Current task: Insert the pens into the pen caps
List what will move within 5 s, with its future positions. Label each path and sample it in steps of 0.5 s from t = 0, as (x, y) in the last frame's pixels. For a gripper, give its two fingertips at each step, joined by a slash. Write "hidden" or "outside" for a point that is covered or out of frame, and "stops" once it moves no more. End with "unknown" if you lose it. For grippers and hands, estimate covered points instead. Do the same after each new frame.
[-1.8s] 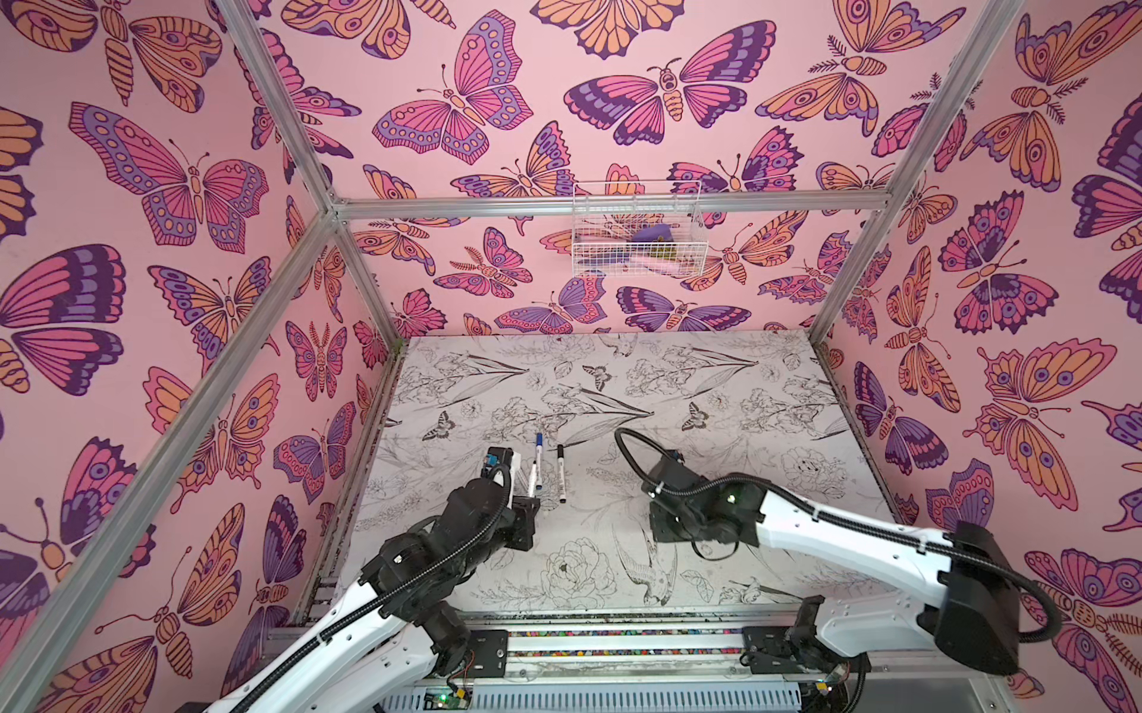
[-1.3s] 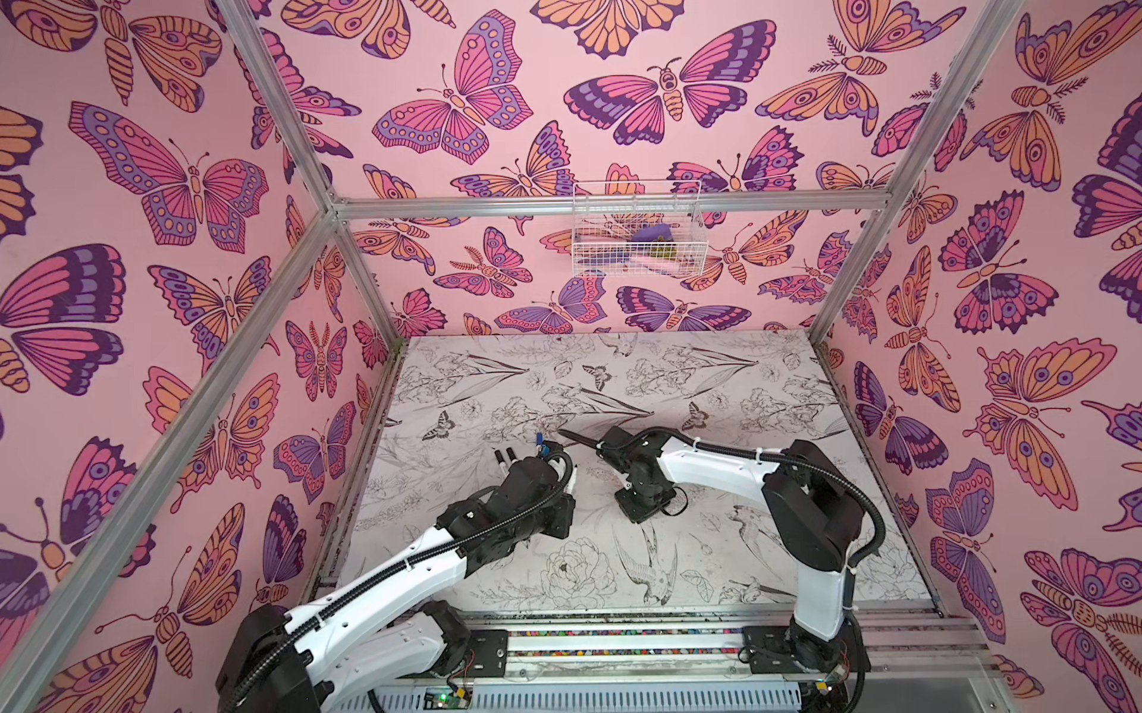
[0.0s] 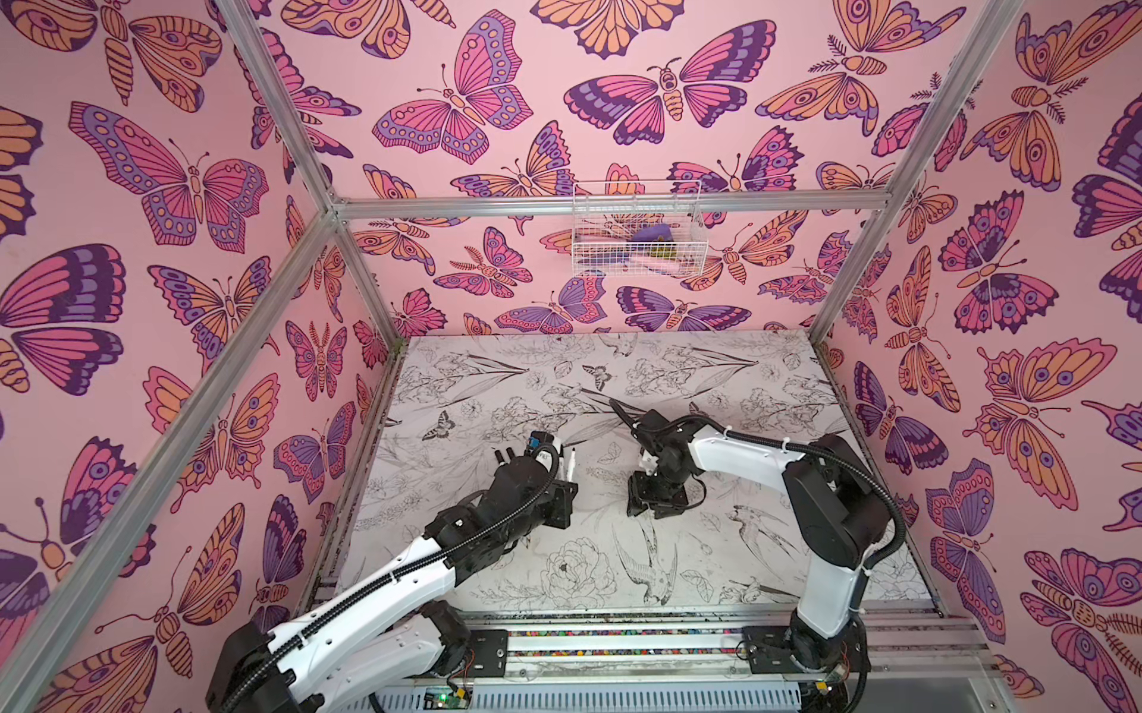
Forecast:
white marker pen: (569, 474) (568, 479) (567, 479) (577, 488) (590, 493) (594, 489) (594, 487) (597, 479) (604, 472) (612, 467) (611, 466)
black pen cap: hidden (632, 510) (632, 510) (645, 494) (618, 453) (606, 451) (605, 456) (603, 455) (609, 450) (617, 446) (621, 444)
left gripper: (564, 483)/(576, 485) (562, 488)/(575, 489) (562, 488)/(575, 490) (571, 496)/(583, 500) (583, 499)/(595, 504) (585, 496)/(598, 502) (585, 494)/(598, 499) (590, 486)/(602, 490) (597, 479)/(610, 482) (605, 475)/(619, 478) (604, 473)/(617, 476)
right gripper: (630, 512)/(653, 515) (627, 510)/(644, 512) (623, 506)/(638, 506) (637, 490)/(650, 490) (613, 445)/(620, 452) (602, 442)/(608, 451) (601, 446)/(607, 455) (600, 444)/(605, 453) (607, 440)/(611, 448) (616, 437)/(619, 446) (619, 437)/(622, 446)

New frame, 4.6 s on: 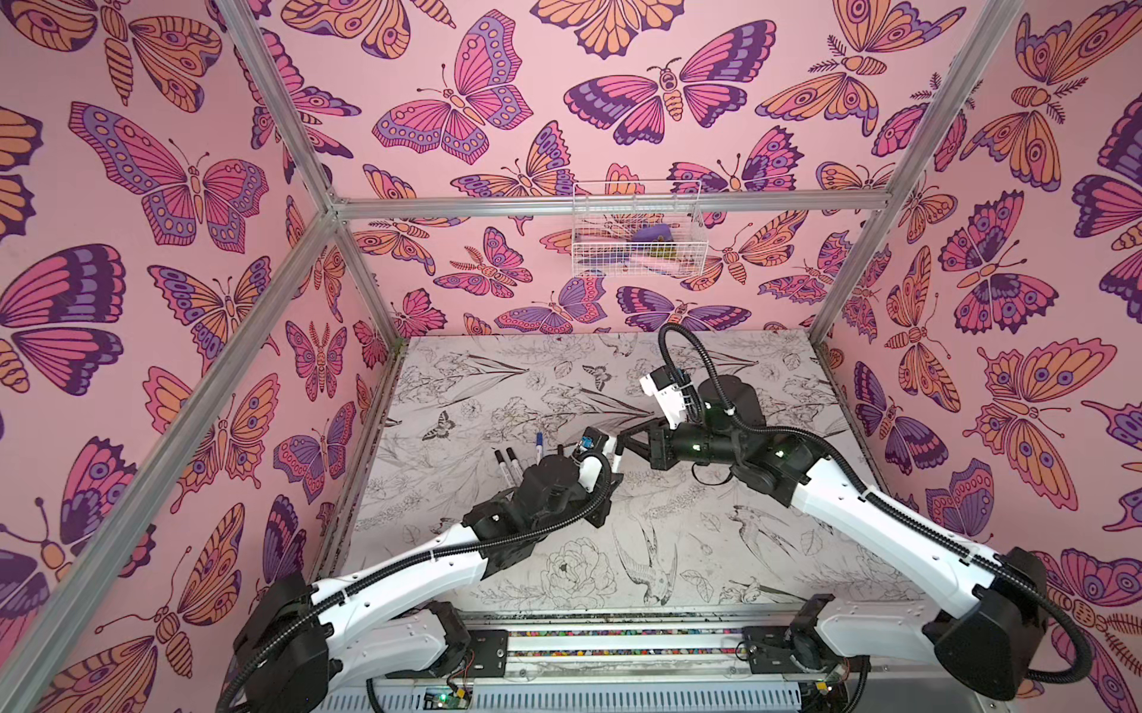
white marker pen: (614, 467) (610, 465) (605, 458) (620, 470) (629, 476) (638, 479) (648, 479) (658, 483) (657, 481) (655, 478) (647, 456)
black pen cap: (619, 446) (621, 444) (619, 438) (629, 449) (636, 456) (643, 461) (653, 463) (664, 462) (666, 455) (664, 456) (656, 434)
left gripper: (607, 474)/(621, 478) (603, 472)/(616, 476) (598, 467)/(610, 472) (613, 476)/(627, 481) (622, 482)/(636, 488) (632, 485)/(648, 492) (648, 479)/(666, 488) (653, 478)/(671, 483) (651, 481)/(667, 487) (648, 481)/(662, 488) (640, 461)/(653, 466)
right gripper: (617, 437)/(621, 446) (619, 437)/(623, 446) (617, 430)/(621, 442) (628, 440)/(631, 448) (634, 447)/(637, 454) (640, 452)/(643, 461) (646, 456)/(649, 467) (655, 447)/(658, 456) (651, 435)/(660, 449) (653, 437)/(660, 451) (648, 426)/(654, 437)

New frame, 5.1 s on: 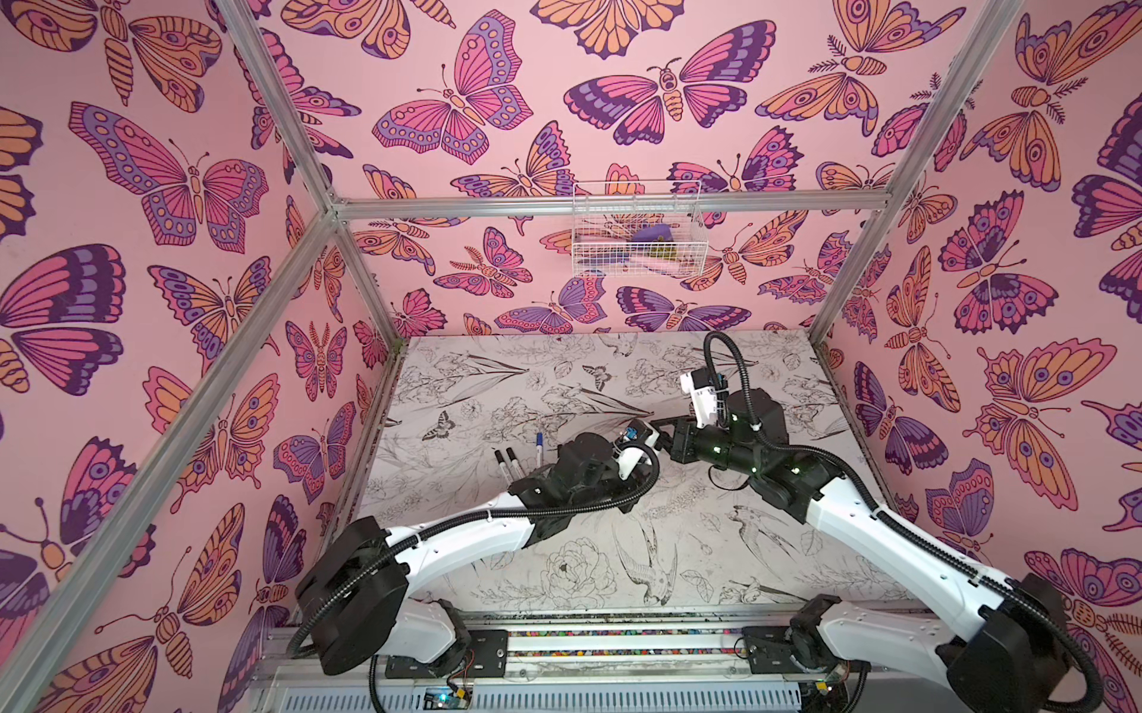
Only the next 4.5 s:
white marker pen: (646, 453) (646, 443) (616, 453) (585, 466) (573, 487) stops
black pen cap: (655, 431) (657, 423) (620, 430) (589, 442) hidden hidden (575, 460) stops
left gripper: (639, 458)/(651, 463) (640, 447)/(653, 452) (610, 458)/(624, 462) (580, 473)/(593, 474) (566, 490)/(582, 490) (569, 465)/(590, 465) (454, 474)/(472, 472) (408, 477)/(425, 473) (442, 462)/(460, 458) (475, 455)/(494, 451)
right gripper: (648, 424)/(653, 435) (655, 417)/(664, 431) (659, 424)/(670, 437) (674, 410)/(685, 424) (683, 412)/(694, 424) (729, 422)/(734, 436) (739, 434)/(738, 452) stops

